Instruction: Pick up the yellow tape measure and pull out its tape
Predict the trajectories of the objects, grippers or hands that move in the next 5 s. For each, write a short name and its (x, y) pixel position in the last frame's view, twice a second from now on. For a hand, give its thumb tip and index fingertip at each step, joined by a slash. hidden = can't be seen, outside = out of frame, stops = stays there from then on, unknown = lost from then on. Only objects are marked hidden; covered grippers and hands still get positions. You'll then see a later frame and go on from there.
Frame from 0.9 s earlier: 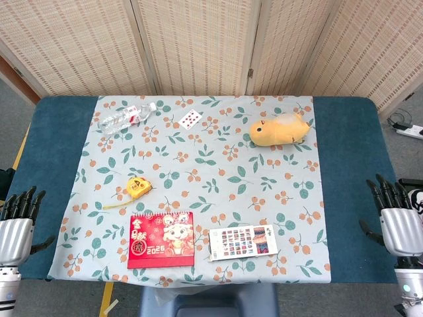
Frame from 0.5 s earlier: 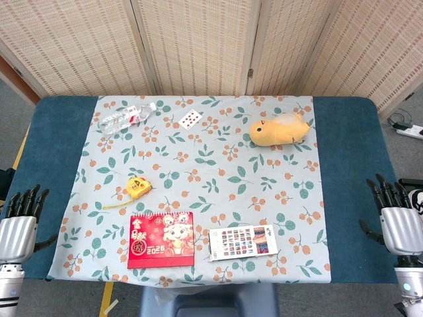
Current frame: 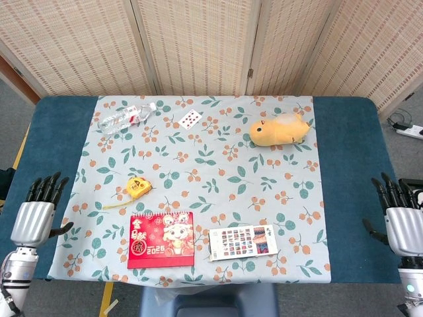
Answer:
yellow tape measure: (138, 187) (138, 187) (138, 187) (138, 186) (138, 184) (138, 184) (139, 184) (142, 184) (155, 182) (172, 176) (187, 175)
left robot hand: (73, 223)/(68, 178) (112, 207)/(117, 164) (139, 201)/(148, 160) (138, 198)/(144, 159) (136, 196)/(142, 159) (136, 195)/(143, 168) (137, 194)/(144, 170) (140, 194)/(146, 173) (154, 192)/(158, 170) (173, 188)/(175, 165) (187, 188)/(189, 164)
right robot hand: (364, 219)/(372, 178) (366, 218)/(374, 176) (366, 217)/(373, 176) (366, 217)/(375, 176) (367, 219)/(376, 178) (369, 221)/(378, 180) (369, 220)/(379, 180) (368, 219)/(378, 179) (326, 209)/(329, 168) (271, 201)/(267, 160) (238, 194)/(232, 153)

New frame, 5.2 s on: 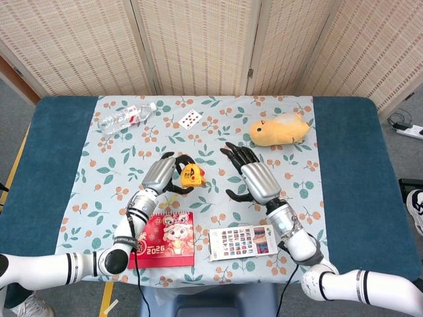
yellow tape measure: (192, 176) (196, 174) (199, 174) (200, 173) (200, 172) (197, 170) (194, 168) (194, 167) (190, 167) (177, 166) (163, 169)
left robot hand: (193, 188)/(194, 164) (198, 187)/(198, 162) (201, 186)/(201, 162) (202, 185)/(202, 161) (202, 185)/(202, 160) (199, 182)/(198, 159) (196, 180)/(194, 156) (196, 178)/(194, 155) (193, 178)/(191, 155) (180, 178)/(178, 155) (166, 179)/(163, 158)
right robot hand: (227, 191)/(221, 149) (216, 188)/(211, 147) (209, 185)/(205, 145) (207, 183)/(202, 143) (205, 183)/(200, 143) (209, 179)/(205, 140) (213, 173)/(211, 136) (214, 169)/(212, 154) (218, 165)/(214, 162) (234, 158)/(230, 157) (259, 151)/(255, 150)

